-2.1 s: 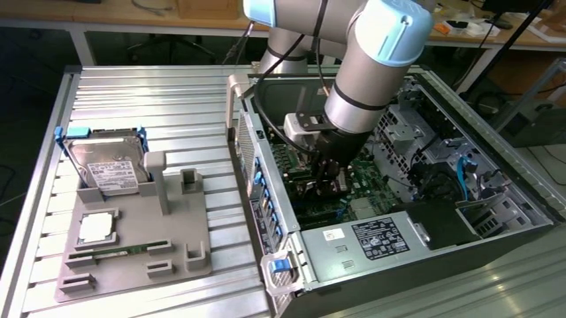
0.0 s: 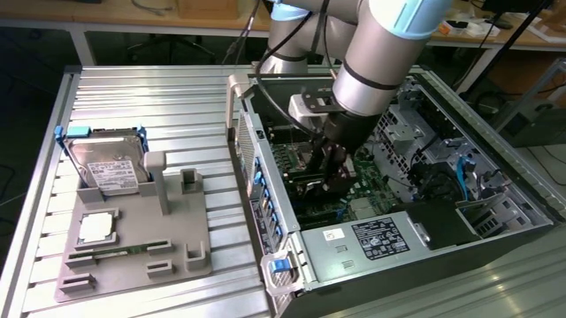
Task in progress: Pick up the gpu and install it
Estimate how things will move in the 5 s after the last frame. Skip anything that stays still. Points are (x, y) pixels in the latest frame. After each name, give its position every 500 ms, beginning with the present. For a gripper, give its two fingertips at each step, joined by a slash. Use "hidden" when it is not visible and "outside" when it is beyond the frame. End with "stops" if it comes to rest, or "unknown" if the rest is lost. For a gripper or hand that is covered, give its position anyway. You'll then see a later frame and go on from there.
gripper: (313, 168)/(321, 190) (314, 165)/(323, 187) (315, 168)/(321, 185) (316, 173)/(319, 181) (318, 176)/(318, 177) (318, 176)/(318, 177) (318, 176)/(318, 177) (318, 176)/(318, 177) (315, 177)/(315, 177) stops

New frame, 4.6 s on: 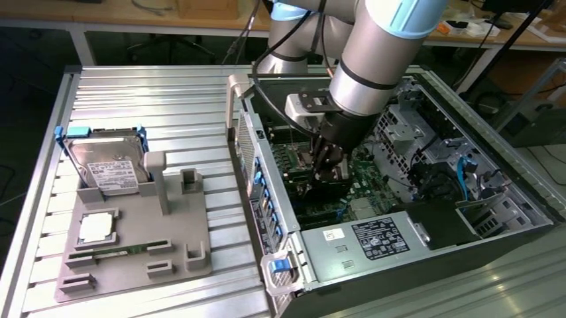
gripper: (313, 180)/(313, 180) (313, 181)/(313, 181) (315, 177)/(315, 177) (315, 174)/(315, 174) (305, 175)/(305, 175) (298, 175)/(298, 175) (292, 175)/(292, 175) (290, 175)/(290, 175) (289, 174)/(289, 174) stops

